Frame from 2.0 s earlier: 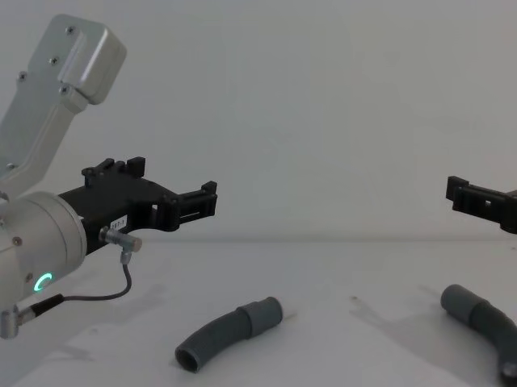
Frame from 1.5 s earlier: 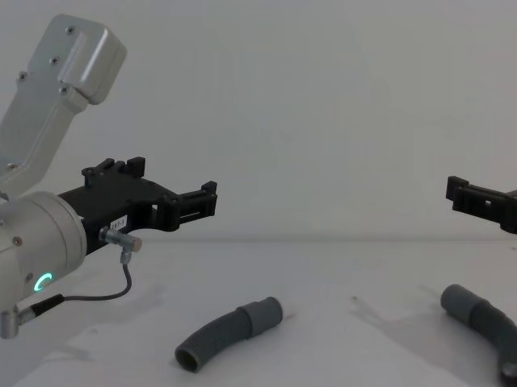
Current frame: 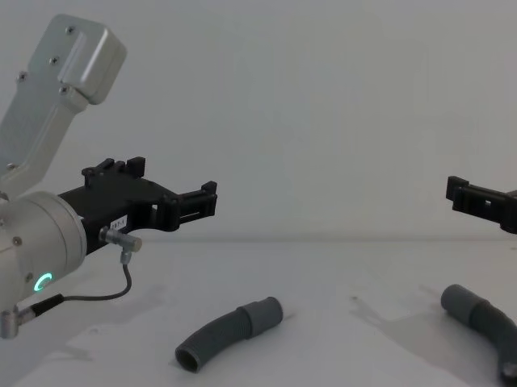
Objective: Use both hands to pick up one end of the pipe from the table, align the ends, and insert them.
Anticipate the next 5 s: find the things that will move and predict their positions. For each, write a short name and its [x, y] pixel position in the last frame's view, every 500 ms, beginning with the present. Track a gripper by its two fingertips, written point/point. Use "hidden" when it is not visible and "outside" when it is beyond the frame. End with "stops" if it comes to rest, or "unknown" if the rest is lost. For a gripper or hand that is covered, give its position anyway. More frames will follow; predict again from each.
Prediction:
left gripper: [210, 189]/[137, 165] [210, 189]/[137, 165] [217, 194]/[145, 170] [232, 220]/[163, 190] [250, 256]/[185, 220] [268, 291]/[206, 249] [280, 314]/[220, 271] [285, 325]/[225, 286] [291, 328]/[230, 293] [294, 332]/[234, 299] [290, 337]/[235, 307]

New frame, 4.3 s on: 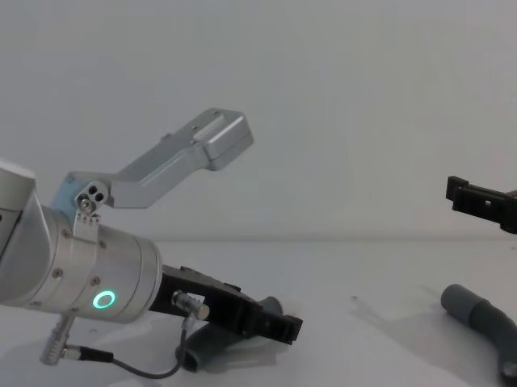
left gripper: [295, 328]/[234, 296] [293, 338]/[233, 305] [286, 337]/[239, 310] [274, 332]/[249, 316] [269, 330]/[253, 318] stops
right gripper: [454, 187]/[515, 198] [454, 187]/[515, 198] [454, 187]/[515, 198] [454, 187]/[515, 198] [455, 197]/[515, 205] [457, 223]/[515, 225] [459, 253]/[515, 251] [460, 282]/[515, 275] [458, 300]/[515, 289] [456, 317]/[515, 304] [455, 324]/[515, 310]

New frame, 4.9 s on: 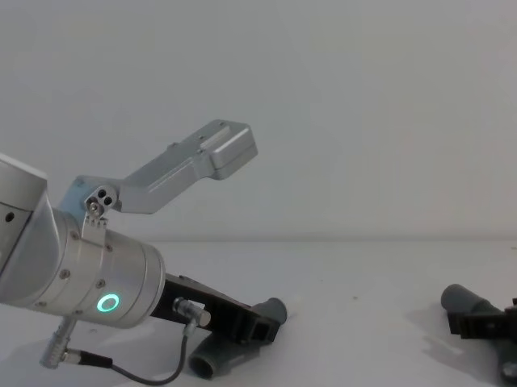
gray hose with white connector: [241, 332] [241, 332] [241, 332] [241, 332] [241, 332] [234, 299] [229, 257] [225, 231] [224, 216] [240, 219] [257, 219]
gray corrugated hose: [491, 327] [491, 327] [491, 327] [489, 329] [489, 329] [482, 293] [477, 256] [473, 248] [473, 240] [465, 236] [448, 235]
left gripper: [269, 330]/[253, 318] [269, 330]/[253, 318] [269, 330]/[253, 318] [269, 330]/[253, 318] [269, 330]/[253, 318] [264, 298]/[246, 284] [261, 259]/[241, 244] [258, 239]/[240, 219] [252, 225]/[242, 202] [267, 230]/[259, 206] [282, 230]/[274, 205]
right gripper: [455, 323]/[515, 310] [455, 327]/[515, 314] [462, 329]/[510, 317] [485, 328]/[498, 320] [485, 328]/[498, 320] [469, 293]/[489, 285] [467, 258]/[485, 245] [471, 256]/[481, 236] [473, 250]/[479, 227] [462, 246]/[469, 222] [443, 245]/[450, 220]

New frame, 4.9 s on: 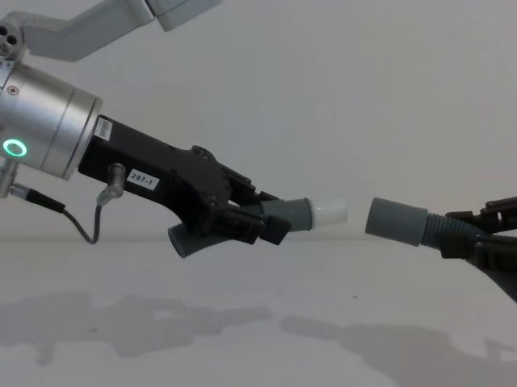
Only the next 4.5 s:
gray hose with white connector: [254, 219] [266, 218] [263, 214] [263, 208] [263, 203] [263, 201] [265, 206] stops
gray corrugated hose: [450, 236] [441, 229] [443, 227] [443, 226] [442, 224] [444, 224] [445, 217] [444, 209] stops
left gripper: [279, 231]/[271, 206] [292, 229]/[284, 204] [288, 227]/[280, 202] [288, 219]/[280, 195] [288, 214]/[279, 190] [290, 212]/[281, 187] [292, 217]/[283, 191] [297, 218]/[288, 192] stops
right gripper: [446, 247]/[452, 222] [434, 239]/[440, 214] [435, 237]/[443, 212] [434, 236]/[441, 211] [433, 234]/[440, 210] [434, 233]/[442, 209] [435, 224]/[442, 200] [433, 214]/[440, 189] [429, 210]/[436, 186] [427, 211]/[434, 186]

